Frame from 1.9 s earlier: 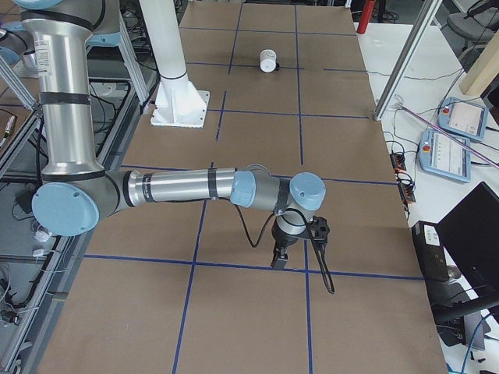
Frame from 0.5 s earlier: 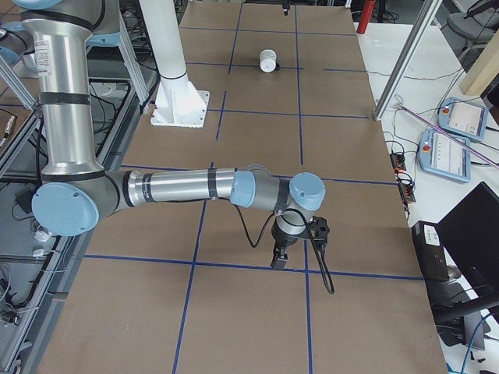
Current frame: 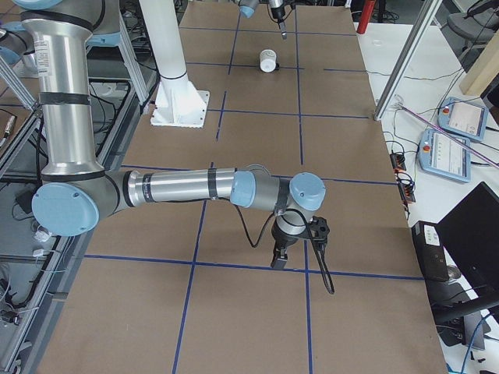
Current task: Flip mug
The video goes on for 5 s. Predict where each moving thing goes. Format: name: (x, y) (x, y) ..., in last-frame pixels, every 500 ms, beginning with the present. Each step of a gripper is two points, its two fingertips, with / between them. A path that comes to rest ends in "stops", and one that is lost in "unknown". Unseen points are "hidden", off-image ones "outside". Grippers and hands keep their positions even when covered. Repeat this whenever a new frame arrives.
white mug: (268, 61) (268, 61) (268, 61) (268, 61) (269, 62) (269, 63) (269, 65) (270, 67) (273, 74) (276, 84) (276, 95)
left gripper: (285, 40)/(284, 36) (278, 44)/(277, 44) (271, 48)/(270, 51) (268, 49)/(267, 53) (269, 53)/(267, 56) (269, 57)/(268, 59) (270, 61)/(269, 61) (271, 65)/(270, 64) (276, 75)/(275, 74) (281, 88)/(279, 86) (281, 100)/(279, 97)

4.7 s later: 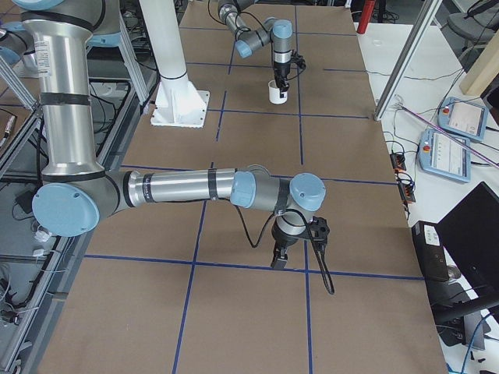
white mug: (278, 92) (274, 97) (271, 103) stops
left gripper: (282, 97)/(281, 94) (280, 103)/(277, 99) (277, 109)/(274, 103) (282, 81)/(279, 76) (288, 47)/(287, 42) (294, 16)/(293, 12) outside outside outside outside outside

